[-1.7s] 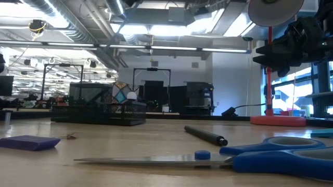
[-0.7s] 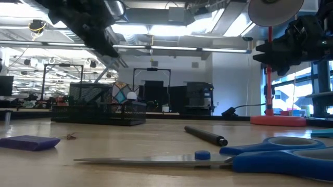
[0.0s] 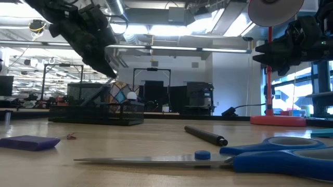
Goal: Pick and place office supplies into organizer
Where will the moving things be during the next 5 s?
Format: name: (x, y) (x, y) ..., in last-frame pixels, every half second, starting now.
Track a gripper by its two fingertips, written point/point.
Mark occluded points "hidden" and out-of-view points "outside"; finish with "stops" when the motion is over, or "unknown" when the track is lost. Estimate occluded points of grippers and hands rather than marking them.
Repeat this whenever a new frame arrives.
robot's left gripper: (115, 77)/(115, 77) (114, 80)/(114, 79) (114, 80)/(114, 79) (115, 80)/(115, 79) (116, 77)/(116, 73) (127, 40)/(124, 35) (135, 15)/(124, 9) (145, 58)/(133, 55) (149, 61)/(139, 60) (147, 63)/(138, 61) (138, 69)/(128, 67)
robot's right gripper: (255, 48)/(252, 56) (255, 48)/(252, 56) (255, 48)/(252, 56) (255, 48)/(252, 56) (255, 48)/(252, 56) (255, 48)/(252, 56) (255, 49)/(252, 57) (257, 44)/(253, 52) (258, 30)/(251, 38) (237, 41)/(232, 49) (222, 44)/(218, 51)

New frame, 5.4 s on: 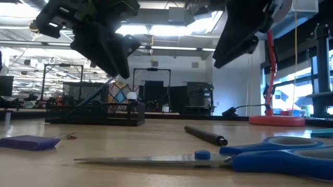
robot's left gripper: (126, 77)/(116, 76) (116, 83)/(106, 81) (116, 83)/(106, 81) (115, 84)/(105, 82) (112, 86)/(101, 84) (107, 88)/(97, 86) (97, 92)/(86, 91) stops
robot's right gripper: (213, 54)/(215, 63) (223, 58)/(223, 74) (209, 59)/(216, 80) (180, 4)/(193, 57) (192, 62)/(215, 83) (194, 119)/(223, 121) (188, 138)/(221, 137) (190, 140)/(222, 139) (202, 144)/(230, 141) (222, 160)/(237, 156) (230, 157)/(233, 156)

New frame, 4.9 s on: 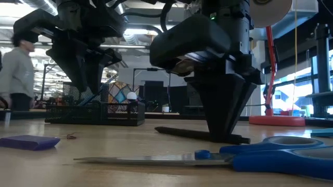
black pen: (202, 135) (206, 122) (212, 82) (195, 49) (151, 42) (126, 28) (115, 18) (114, 18) (111, 18) (103, 17) (95, 0)
robot's left gripper: (96, 93)/(85, 91) (93, 93)/(82, 92) (107, 62)/(95, 60) (104, 33)/(92, 37) (109, 18)/(101, 24) (110, 19)/(102, 30) (112, 18)/(106, 28) (109, 23)/(107, 26) (108, 25)/(106, 27) (102, 26)/(100, 27) outside
robot's right gripper: (229, 158)/(233, 156) (227, 132)/(229, 130) (245, 82)/(246, 81) (212, 41)/(214, 43) (159, 37)/(162, 41) (130, 23)/(133, 28) (114, 9)/(118, 15) (115, 9)/(118, 15) (113, 5)/(119, 16) (138, 17)/(148, 31) outside/(168, 6)

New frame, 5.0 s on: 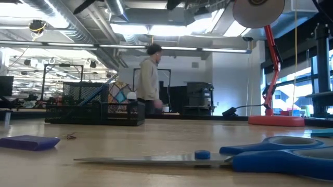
black pen: (95, 0) (81, 6) (79, 8) (107, 17) (109, 47) (104, 66) (100, 77) (94, 86) (88, 95) stops
robot's left gripper: outside outside outside (114, 20)/(114, 19) (114, 50)/(114, 49) (108, 66)/(108, 66) (102, 81)/(102, 81) (102, 82)/(102, 81) (102, 82)/(102, 81) (106, 72)/(106, 70) (109, 40)/(104, 35)
robot's right gripper: outside/(168, 6) outside outside outside/(200, 10) outside/(217, 7) outside/(217, 7) outside/(217, 7) outside/(217, 8) outside/(217, 8) outside/(217, 13) (232, 11)/(219, 27)

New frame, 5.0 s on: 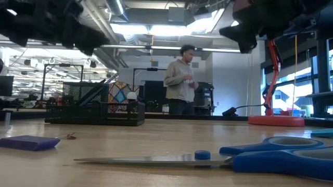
blue-handled scissors: (239, 158) (239, 158) (239, 158) (239, 158) (239, 158) (239, 158) (239, 158) (239, 158) (240, 158) (239, 155) (223, 131)
robot's left gripper: (109, 40)/(104, 35) (125, 22)/(117, 15) (157, 13)/(148, 1) (148, 15)/(135, 1) (149, 25)/(138, 12) (140, 36)/(128, 26) (138, 38)/(127, 27) (137, 39)/(126, 28) (137, 40)/(125, 29) (135, 41)/(124, 31) (135, 40)/(122, 31)
robot's right gripper: (232, 11)/(219, 27) (233, 18)/(220, 34) (250, 26)/(233, 46) (275, 24)/(249, 45) (329, 65)/(280, 83) outside/(283, 73) outside/(272, 81) outside/(285, 128) outside/(290, 149) outside/(302, 170) (314, 138)/(293, 134)

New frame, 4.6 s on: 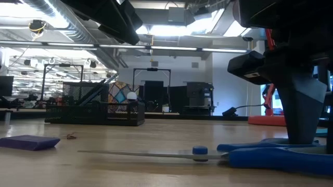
blue-handled scissors: (238, 155) (219, 125) (199, 95) (165, 52) (162, 47) (159, 47) (157, 48) (141, 31) (120, 11) (114, 23) (113, 45)
robot's left gripper: (135, 41)/(124, 31) (136, 39)/(122, 32) (149, 14)/(142, 17) (152, 39)/(147, 48) (153, 40)/(148, 49) (150, 45)/(148, 48) (149, 46)/(148, 49) (146, 26)/(145, 27) outside (116, 21)/(116, 20) (115, 44)/(115, 43)
robot's right gripper: outside/(305, 171) (290, 100)/(275, 102) (226, 86)/(227, 89) (175, 48)/(178, 53) (167, 40)/(170, 46) (167, 39)/(170, 45) (168, 30)/(173, 47) outside/(197, 11) (226, 12)/(226, 24) (228, 32)/(229, 44) (228, 31)/(228, 44)

